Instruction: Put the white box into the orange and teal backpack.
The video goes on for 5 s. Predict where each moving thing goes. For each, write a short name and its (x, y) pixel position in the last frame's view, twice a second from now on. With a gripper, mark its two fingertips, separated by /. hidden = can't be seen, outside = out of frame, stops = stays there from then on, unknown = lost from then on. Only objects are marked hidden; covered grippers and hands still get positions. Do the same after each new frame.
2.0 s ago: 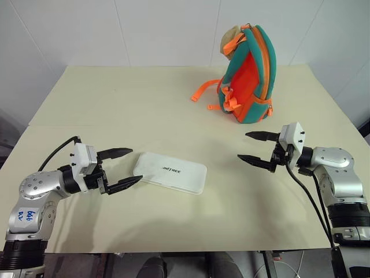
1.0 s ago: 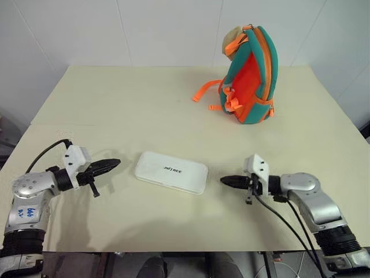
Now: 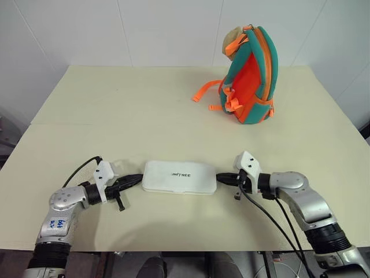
white box: (179, 177) (186, 178) (193, 178) (197, 178) (197, 178) (196, 179) (195, 180) (193, 180) (185, 177) (167, 168) (165, 171)
left gripper: (142, 175)/(143, 177) (138, 175)/(141, 180) (134, 176)/(140, 184) (139, 173)/(147, 184) (156, 175)/(165, 182) (165, 176)/(175, 181) (166, 178)/(176, 182) (167, 180)/(177, 183) (158, 180)/(167, 181) (143, 173)/(151, 175) (142, 177)/(149, 179)
right gripper: (216, 175)/(215, 177) (228, 171)/(226, 176) (241, 166)/(236, 175) (244, 162)/(238, 170) (235, 169)/(227, 176) (231, 174)/(224, 182) (230, 179)/(225, 189) (230, 184)/(226, 195) (249, 160)/(240, 169) (280, 110)/(262, 114) (272, 95)/(255, 96)

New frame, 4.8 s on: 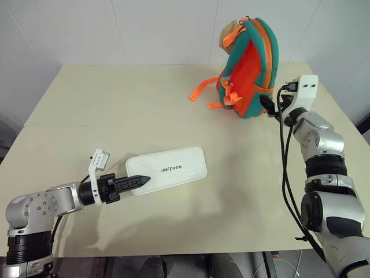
white box: (166, 170) (162, 171) (162, 171) (156, 167) (150, 164) (154, 164) (162, 164) (163, 164) (161, 165) (157, 165) (155, 166)
orange and teal backpack: (250, 71) (242, 72) (239, 72) (233, 77) (228, 81) (252, 91) (270, 100) (269, 103) (268, 102) (263, 98) (257, 95)
tan plush zipper charm: (231, 37) (226, 38) (223, 38) (215, 42) (207, 46) (224, 57) (239, 66) (238, 68) (237, 68) (234, 62) (231, 58)
left gripper: (143, 176)/(151, 178) (140, 178)/(147, 180) (140, 178)/(147, 180) (135, 174)/(142, 176) (130, 171)/(136, 172) (133, 170)/(140, 172) (140, 170)/(147, 172) (141, 170)/(148, 172) (139, 171)/(146, 173) (136, 172)/(143, 174) (134, 173)/(141, 175)
right gripper: (277, 95)/(260, 96) (264, 94)/(247, 96) (252, 91)/(238, 92) (249, 96)/(237, 97) (245, 102)/(237, 103) (276, 112)/(269, 114) (293, 127)/(285, 131) (301, 126)/(288, 134) (278, 111)/(262, 120) (245, 98)/(229, 102) (234, 90)/(219, 91)

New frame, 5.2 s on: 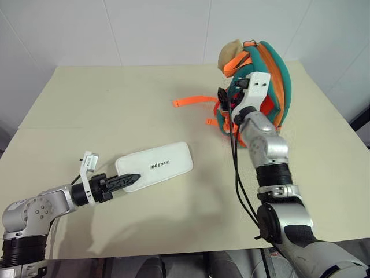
white box: (154, 167) (155, 166) (146, 161) (135, 156) (124, 150) (130, 131) (141, 114) (131, 116) (142, 127) hidden hidden
orange and teal backpack: (256, 95) (253, 94) (244, 107) (234, 123) (224, 140) (224, 139) (224, 139) (222, 138) (225, 138) (227, 137) (229, 137)
tan plush zipper charm: (231, 57) (228, 57) (217, 79) (206, 108) (195, 136) (201, 140) (206, 146) (200, 145) (205, 144) (208, 143) (208, 138)
left gripper: (134, 174)/(141, 175) (135, 173)/(142, 175) (127, 170)/(134, 171) (117, 165)/(123, 167) (108, 161)/(113, 163) (108, 146)/(115, 149) (112, 133)/(119, 137) (111, 134)/(115, 143) (121, 136)/(124, 147) (146, 136)/(148, 147) (173, 136)/(173, 147)
right gripper: (233, 87)/(219, 89) (234, 85)/(223, 90) (235, 108)/(226, 112) (237, 135)/(230, 138) (240, 162)/(234, 164) (237, 160)/(232, 162) (233, 160)/(228, 162) (231, 160)/(225, 162) stops

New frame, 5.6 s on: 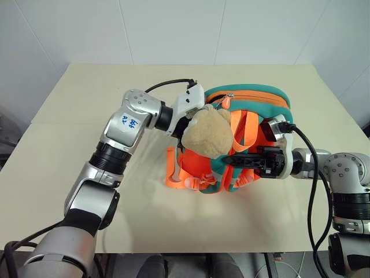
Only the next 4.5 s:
orange and teal backpack: (231, 136) (227, 139) (226, 140) (224, 140) (223, 139) (219, 139) (217, 139) (216, 139) (217, 137) (220, 138)
tan plush zipper charm: (207, 132) (206, 144) (203, 144) (207, 145) (207, 143) (174, 131) (147, 133) (153, 164) (158, 171) (157, 162)
left gripper: (204, 137)/(202, 147) (195, 118)/(190, 146) (168, 114)/(161, 150) (192, 123)/(189, 156) (202, 129)/(203, 156) (168, 123)/(168, 137) (143, 125)/(142, 137) (150, 157)/(150, 167) (155, 165)/(156, 176) (142, 164)/(148, 191)
right gripper: (228, 158)/(222, 160) (230, 163)/(224, 165) (229, 163)/(223, 165) (228, 163)/(222, 165) (226, 162)/(220, 164) (222, 163)/(216, 164) (222, 164)/(216, 166) (225, 164)/(219, 166) (229, 158)/(223, 161) (257, 152)/(250, 167)

